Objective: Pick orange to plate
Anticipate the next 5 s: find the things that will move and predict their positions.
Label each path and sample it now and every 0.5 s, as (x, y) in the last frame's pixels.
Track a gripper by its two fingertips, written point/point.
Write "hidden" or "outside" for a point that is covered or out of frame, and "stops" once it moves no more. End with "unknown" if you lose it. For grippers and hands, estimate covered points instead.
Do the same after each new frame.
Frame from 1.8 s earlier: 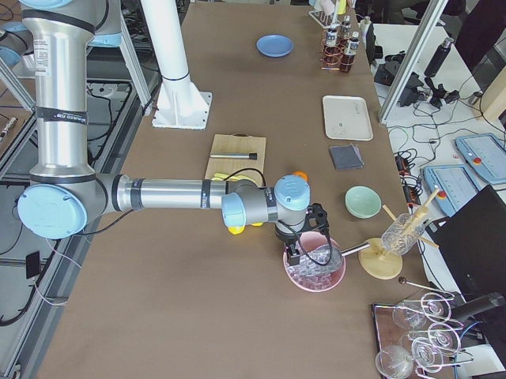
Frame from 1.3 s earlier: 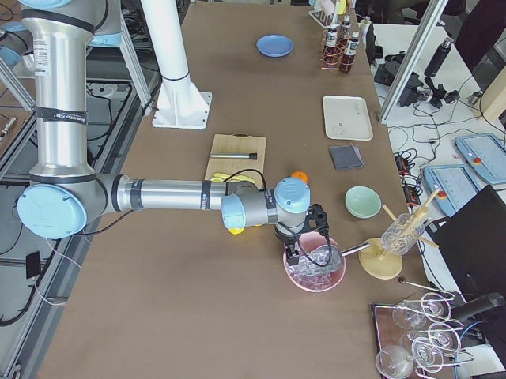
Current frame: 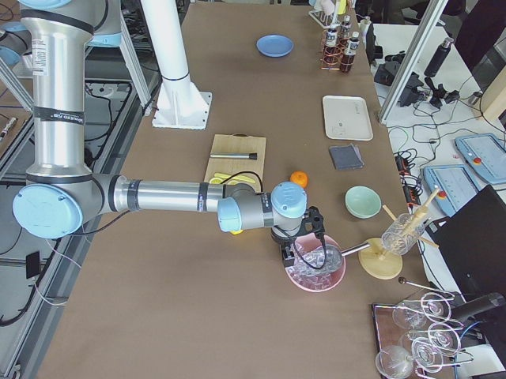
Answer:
robot's left gripper: outside/(279, 5) outside/(280, 5) outside/(280, 6) (284, 1)/(280, 8) (283, 1)/(279, 8) (283, 2)/(279, 9) (282, 3)/(279, 10) (282, 14)/(279, 20) (283, 26)/(281, 32) (281, 32)/(278, 38) (279, 36)/(277, 41)

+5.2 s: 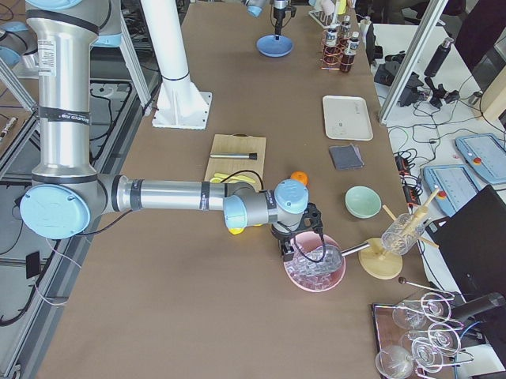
blue plate: (274, 46) (274, 46) (276, 47) (275, 58) (270, 77) (266, 96) (263, 108) stops
orange: (298, 180) (298, 180) hidden hidden hidden hidden (298, 179) (299, 177) (300, 175) (293, 150) (279, 121)
robot's left gripper: (278, 38)/(276, 42) (277, 39)/(275, 43) (277, 41)/(277, 42) (276, 44)/(276, 44) (266, 77)/(267, 78) (259, 96)/(260, 96) (259, 97)/(259, 98) (259, 97)/(259, 98) (259, 96)/(260, 98) (262, 86)/(265, 91) (271, 72)/(272, 78)
robot's right gripper: (276, 231)/(283, 255) (276, 231)/(283, 255) (278, 225)/(285, 249) (290, 200)/(297, 223) (294, 177)/(300, 198) (297, 168)/(303, 186) (297, 167)/(303, 183) (296, 172)/(303, 187) (296, 174)/(302, 188) (296, 146)/(299, 159) (276, 109)/(277, 121)

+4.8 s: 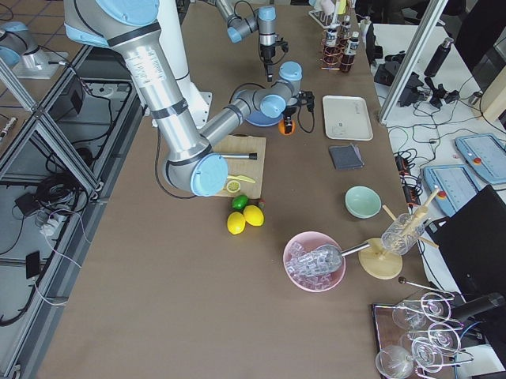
orange: (286, 126) (270, 114) (259, 106) stops
robot's left gripper: (266, 78)/(268, 84) (276, 67)/(277, 73) (277, 65)/(278, 72) (276, 66)/(277, 72) (276, 66)/(277, 72) (279, 57)/(281, 63) (282, 37)/(281, 43) (287, 9)/(284, 15) outside/(284, 4) outside outside
robot's right gripper: (286, 122)/(288, 134) (266, 102)/(266, 113) (257, 103)/(257, 113) (258, 104)/(258, 114) (259, 100)/(259, 113) (268, 102)/(268, 117) (279, 127)/(282, 144) (283, 168)/(290, 189) (280, 203)/(287, 228) (274, 214)/(281, 239) (271, 219)/(277, 245)

